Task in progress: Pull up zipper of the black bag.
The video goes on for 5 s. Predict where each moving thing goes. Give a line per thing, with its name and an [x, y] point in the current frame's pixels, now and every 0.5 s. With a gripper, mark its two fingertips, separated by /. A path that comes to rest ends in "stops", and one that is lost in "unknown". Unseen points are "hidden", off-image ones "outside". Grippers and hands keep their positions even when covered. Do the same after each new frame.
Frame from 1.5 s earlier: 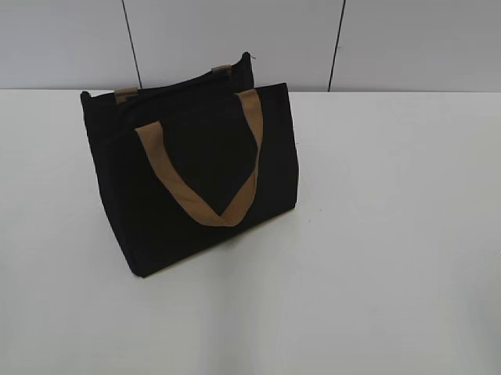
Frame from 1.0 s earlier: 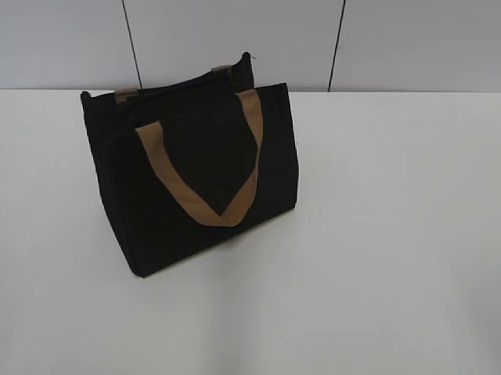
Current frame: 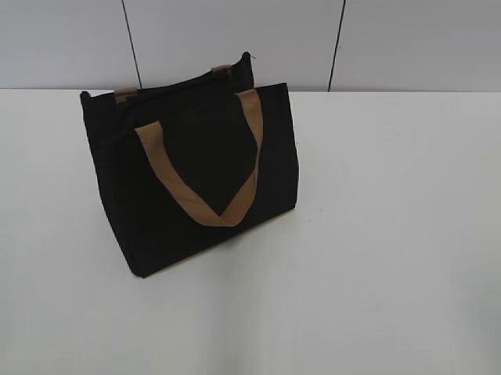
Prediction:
robot's left gripper: outside outside outside outside outside [5, 153]/[27, 160] [7, 125]/[22, 134] [50, 167]/[66, 187] [93, 173]/[111, 195] [117, 197]/[130, 220] [121, 187]/[134, 208]

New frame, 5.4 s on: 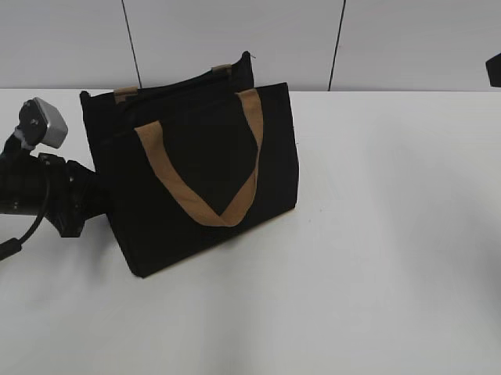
silver zipper pull with ring: hidden [94, 141] [85, 120] [102, 113] [104, 113] [105, 114] hidden hidden hidden hidden [106, 120]
robot's left gripper: [126, 193]/[130, 200] [108, 178]/[109, 179] [78, 135]/[79, 137] [65, 119]/[66, 120] [65, 118]/[66, 119] [65, 119]/[66, 121] [65, 120]/[66, 121] [65, 120]/[66, 121] [65, 118]/[67, 119] [51, 98]/[53, 100] [50, 108]/[52, 110]
robot's right gripper: outside outside outside [200, 33]/[229, 22] [106, 102]/[127, 85] [89, 123]/[111, 107] [100, 117]/[118, 104] [105, 136]/[123, 124] [101, 139]/[121, 125] [100, 138]/[122, 124] [96, 124]/[117, 111]

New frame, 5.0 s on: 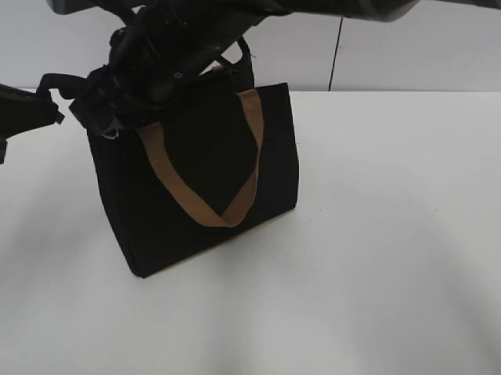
silver zipper pull with ring: [106, 120] hidden hidden [136, 109] [181, 95] [226, 80] [250, 73] [244, 78] [238, 83] stops
robot's left gripper: [51, 109]/[52, 110] [50, 106]/[52, 108] [47, 107]/[49, 108] [37, 138]/[38, 140] [26, 146]/[27, 147] [20, 155]/[21, 157] [23, 153]/[25, 155] [21, 117]/[56, 137] outside outside outside
robot's right gripper: [96, 124]/[117, 111] [101, 134]/[117, 123] [111, 128]/[111, 128] [149, 108]/[149, 108] [176, 84]/[176, 84] [258, 61]/[258, 61] [276, 59]/[278, 58] [279, 36]/[306, 20] [391, 25]/[422, 1] outside outside

